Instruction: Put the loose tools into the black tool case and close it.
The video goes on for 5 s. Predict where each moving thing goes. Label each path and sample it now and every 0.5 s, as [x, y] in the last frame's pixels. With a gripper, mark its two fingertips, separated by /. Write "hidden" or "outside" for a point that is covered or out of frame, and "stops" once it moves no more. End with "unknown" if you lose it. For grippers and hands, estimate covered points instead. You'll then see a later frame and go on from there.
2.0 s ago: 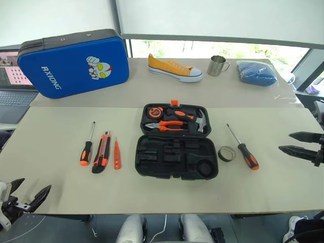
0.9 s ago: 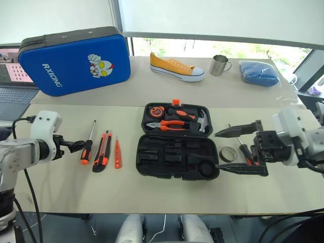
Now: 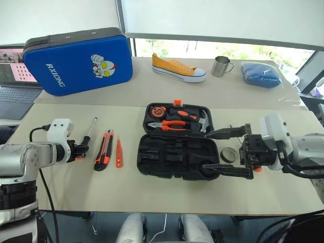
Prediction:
black and orange screwdriver: [87, 141] [112, 96] [180, 134] [174, 139] [173, 141] stops
left gripper: [85, 147]/[89, 149] [104, 101]/[109, 107] [169, 132]/[167, 138] [165, 137]/[163, 142] [166, 126]/[162, 136] [170, 129]/[168, 131] [171, 138]/[169, 140] [174, 137]/[173, 140] [160, 113]/[161, 125] [155, 109]/[155, 133] [157, 113]/[155, 140]
right gripper: [204, 136]/[202, 166] [213, 135]/[208, 162] [242, 143]/[229, 165] [248, 144]/[232, 165] [249, 144]/[233, 164] [248, 143]/[231, 163] [247, 144]/[230, 164] [254, 148]/[237, 167] [291, 168]/[269, 180] [305, 170]/[282, 178] [272, 161]/[253, 168]

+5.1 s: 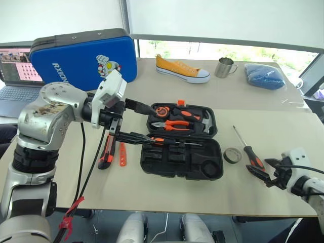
black and orange screwdriver: [249, 151] [249, 135] [226, 128] [189, 145] [189, 146] [186, 148] stops
left gripper: [157, 113]/[155, 141] [153, 116]/[152, 144] [145, 125]/[143, 152] [141, 131]/[137, 159] [141, 130]/[137, 158] [141, 127]/[137, 155] [140, 126]/[137, 154] [141, 126]/[138, 154] [141, 125]/[139, 153] stops
right gripper: [264, 160]/[246, 166] [262, 144]/[253, 148] [241, 131]/[235, 138] [206, 139]/[206, 150] [202, 139]/[201, 150] [196, 131]/[194, 146] [191, 137]/[189, 146] [187, 141]/[185, 148] [183, 145]/[182, 150] [183, 146]/[181, 151] [182, 147]/[180, 151]

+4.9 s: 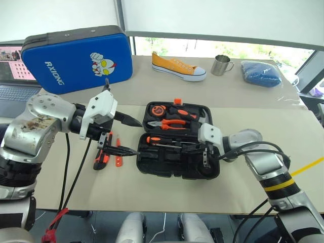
orange voltage tester pen: [118, 152] [118, 152] [118, 152] [118, 152] [118, 152] [117, 152] [117, 152] [118, 151] [118, 151] [119, 151] [119, 141]
left gripper: [143, 126]/[141, 153] [142, 126]/[140, 153] [142, 125]/[139, 152] [141, 125]/[140, 151] [128, 130]/[131, 150] [119, 139]/[123, 152] [111, 148]/[115, 153] [115, 149]/[119, 153] [116, 151]/[121, 155] [116, 153]/[126, 157] [117, 143]/[125, 146]
right gripper: [182, 147]/[181, 151] [179, 146]/[178, 149] [176, 144]/[176, 147] [172, 126]/[172, 129] [181, 114]/[180, 122] [178, 122]/[176, 140] [176, 130]/[171, 157] [174, 133]/[167, 161] [174, 134]/[165, 162] [176, 136]/[167, 162] [179, 138]/[169, 166]

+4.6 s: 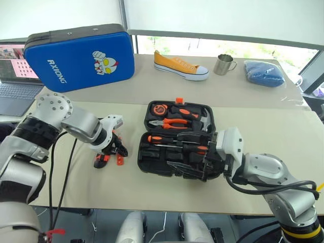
orange voltage tester pen: [120, 150] [119, 139] [118, 127] [121, 113] [149, 127] [164, 144] [166, 150] stops
left gripper: [117, 152]/[127, 156] [117, 140]/[124, 144] [117, 128]/[122, 131] [120, 111]/[124, 116] [146, 124]/[146, 131] [161, 141]/[159, 148] [162, 146]/[160, 153] [162, 147]/[160, 154] [160, 140]/[158, 150] [163, 138]/[161, 145] [168, 144]/[167, 147]
right gripper: [177, 136]/[167, 162] [179, 139]/[170, 167] [182, 142]/[173, 171] [184, 145]/[177, 174] [190, 148]/[184, 175] [193, 149]/[189, 174] [193, 148]/[190, 173] [191, 148]/[188, 173] [192, 150]/[186, 174] [201, 148]/[189, 172] [205, 146]/[193, 169]

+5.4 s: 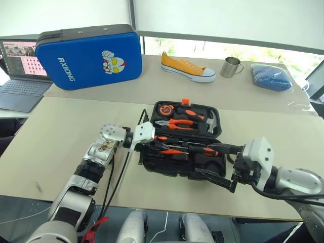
black and orange screwdriver: [177, 142] [177, 142] [171, 142] stops
black and orange screwdriver: [191, 149] [191, 149] [184, 148] stops
orange voltage tester pen: [168, 151] [168, 151] [160, 152] stops
black and orange utility knife: [111, 146] [111, 147] [103, 150] [101, 149] [98, 148] [99, 146] [102, 148] [119, 137] [121, 137] [105, 150] [105, 151]
left gripper: [169, 147]/[168, 149] [169, 147]/[167, 149] [114, 115]/[120, 128] [106, 136]/[115, 144] [97, 156]/[110, 159] [100, 146]/[112, 151] [102, 147]/[108, 150] [117, 135]/[121, 142] [118, 130]/[122, 141] [100, 135]/[104, 151] [102, 135]/[106, 151]
right gripper: [207, 146]/[195, 169] [207, 146]/[195, 169] [195, 136]/[186, 160] [188, 141]/[181, 166] [182, 146]/[176, 172] [188, 143]/[180, 169] [188, 143]/[180, 169] [190, 152]/[183, 176] [192, 152]/[185, 178] [191, 145]/[183, 171] [189, 145]/[181, 171]

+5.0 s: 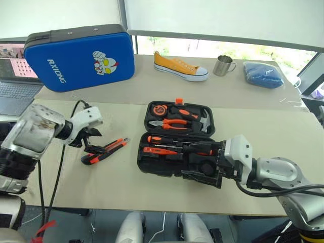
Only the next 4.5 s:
black and orange utility knife: [105, 151] [104, 151] [134, 127] [167, 129] [168, 146] [169, 162] [170, 165] stops
left gripper: [102, 135]/[106, 151] [101, 144]/[104, 159] [129, 124]/[131, 137] [160, 125]/[157, 137] [163, 139]/[161, 148] [166, 153]/[165, 159] [165, 162]/[164, 166] [168, 159]/[166, 164] [170, 161]/[168, 164] [165, 120]/[165, 126]
right gripper: [189, 145]/[181, 171] [187, 147]/[179, 172] [191, 149]/[184, 176] [199, 154]/[190, 178] [203, 155]/[194, 180] [208, 157]/[197, 181] [209, 156]/[197, 180] [208, 157]/[197, 181] [207, 157]/[196, 181] [234, 152]/[217, 171]

